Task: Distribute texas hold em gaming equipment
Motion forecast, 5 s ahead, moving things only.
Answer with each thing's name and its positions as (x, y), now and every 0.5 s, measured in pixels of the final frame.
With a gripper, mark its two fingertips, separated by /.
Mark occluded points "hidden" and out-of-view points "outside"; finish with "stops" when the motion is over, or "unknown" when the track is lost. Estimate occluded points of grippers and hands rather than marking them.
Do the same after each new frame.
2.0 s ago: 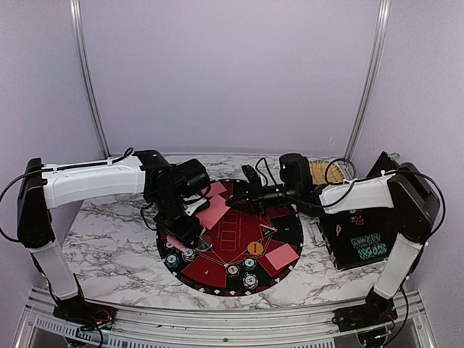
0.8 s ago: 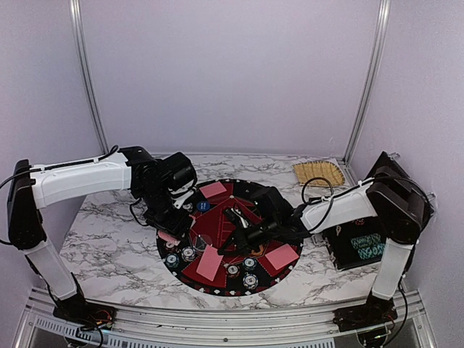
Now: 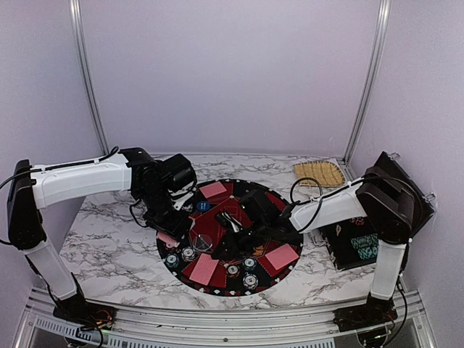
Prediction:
red-backed card deck: (176, 231) (175, 233) (175, 233) (180, 232) (188, 231) stops
red-backed playing card: hidden hidden hidden hidden hidden hidden hidden (193, 227) (197, 222) stops
left gripper: (183, 240)/(166, 224) (182, 241)/(165, 225) (182, 242)/(165, 226) (188, 242)/(171, 225) (197, 241)/(179, 225) stops
right gripper: (212, 255)/(214, 259) (213, 259)/(217, 263) (214, 240)/(218, 245) (215, 218)/(223, 224) (205, 214)/(216, 225) (201, 211)/(212, 224) (198, 217)/(206, 229) (199, 215)/(207, 228) (200, 212)/(210, 222) (202, 211)/(207, 216) (206, 213)/(212, 217)

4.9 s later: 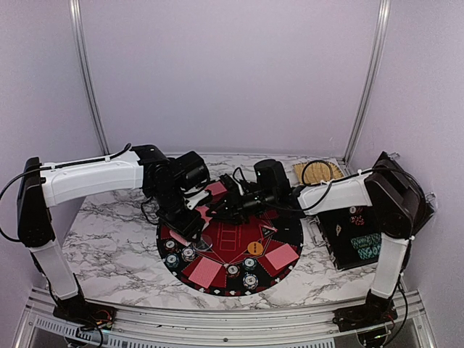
red-backed card deck: (189, 231) (189, 231) (188, 232) (183, 233) (177, 231) (176, 230) (176, 230) (176, 230) (176, 230) (181, 230) (188, 231)
red-backed playing card: (199, 220) (199, 220) (202, 217) (209, 207) (219, 183) (221, 178) (216, 186) stops
left gripper: (199, 241)/(180, 224) (199, 241)/(180, 224) (197, 242)/(178, 225) (192, 243)/(174, 226) (184, 241)/(168, 224) (183, 239)/(166, 223) (183, 239)/(166, 223) (183, 239)/(166, 223) (183, 239)/(166, 223) (188, 239)/(171, 223) (197, 241)/(179, 224)
right gripper: (206, 212)/(212, 217) (208, 213)/(212, 216) (212, 209)/(214, 212) (220, 199)/(221, 201) (230, 177)/(230, 180) (228, 174)/(229, 176) (227, 180)/(228, 182) (224, 183)/(227, 186) (224, 184)/(229, 188) (223, 188)/(230, 194) (218, 201)/(226, 211)

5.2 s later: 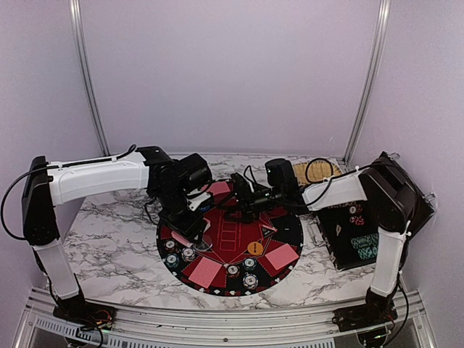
red-backed playing card: hidden hidden hidden (196, 224) (199, 220) (201, 219) (201, 218) (201, 218) (202, 218) (210, 214) (228, 208)
right gripper: (217, 206)/(225, 217) (206, 209)/(216, 221) (201, 215)/(209, 228) (202, 212)/(210, 226) (203, 209)/(213, 221) (207, 208)/(213, 214) (209, 209)/(213, 214) (209, 209)/(213, 212) (210, 208)/(213, 211) (221, 202)/(222, 204) (242, 198)/(242, 200)

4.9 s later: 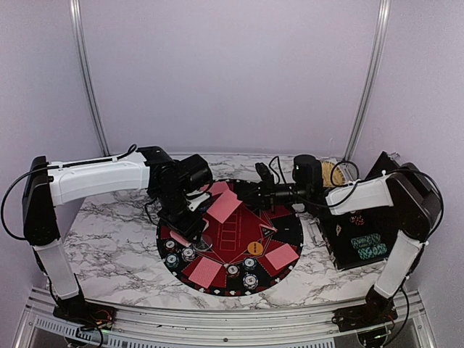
red-backed playing card: (224, 207) (257, 225) (279, 250) (282, 260) stops
right gripper: (237, 196)/(238, 199) (269, 216)/(271, 218) (290, 242)/(292, 244) (293, 251)/(295, 254) (292, 248)/(298, 255) (271, 224)/(277, 231) (246, 219)/(254, 229) (221, 215)/(230, 227) (204, 212)/(214, 227) stops

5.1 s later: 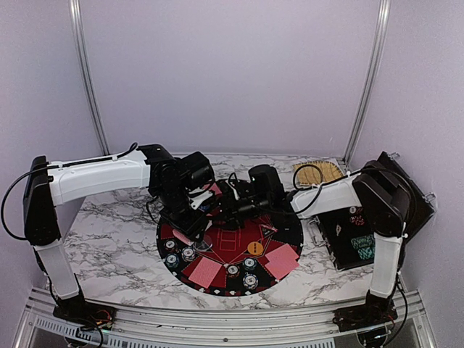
red-backed card deck: (192, 230) (192, 230) (192, 230) (192, 230) (192, 230) (190, 231) (186, 231) (180, 230) stops
red-backed playing card: (197, 224) (200, 221) (201, 220) (201, 220) (202, 219) (209, 214) (218, 213) (221, 232) (212, 260) (211, 264) (210, 266)
left gripper: (202, 241)/(183, 223) (202, 241)/(183, 223) (202, 241)/(183, 223) (202, 241)/(183, 223) (201, 241)/(182, 223) (199, 242)/(181, 224) (194, 242)/(176, 225) (187, 239)/(170, 223) stops
right gripper: (204, 212)/(214, 225) (205, 212)/(213, 221) (208, 212)/(215, 218) (210, 213)/(214, 217) (212, 210)/(214, 213) (219, 205)/(220, 208) (229, 205)/(230, 208) (230, 224)/(231, 227) (219, 250)/(221, 253) (218, 254)/(219, 257) (218, 256)/(220, 260)

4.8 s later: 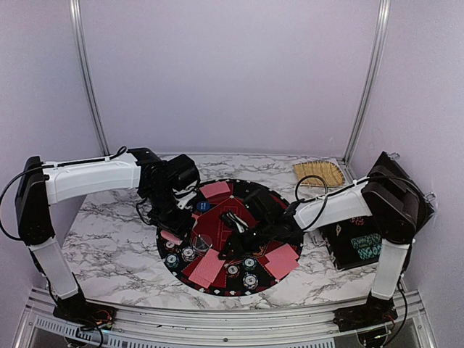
left gripper: (186, 238)/(170, 222) (186, 238)/(170, 222) (186, 238)/(170, 222) (186, 238)/(170, 222) (188, 240)/(171, 223) (193, 243)/(175, 225) (196, 242)/(178, 225) stops
right gripper: (218, 256)/(220, 259) (217, 257)/(220, 261) (218, 256)/(224, 261) (217, 236)/(224, 241) (212, 212)/(222, 219) (203, 212)/(214, 222) (199, 215)/(208, 227) (198, 216)/(206, 228) (199, 215)/(207, 226) stops

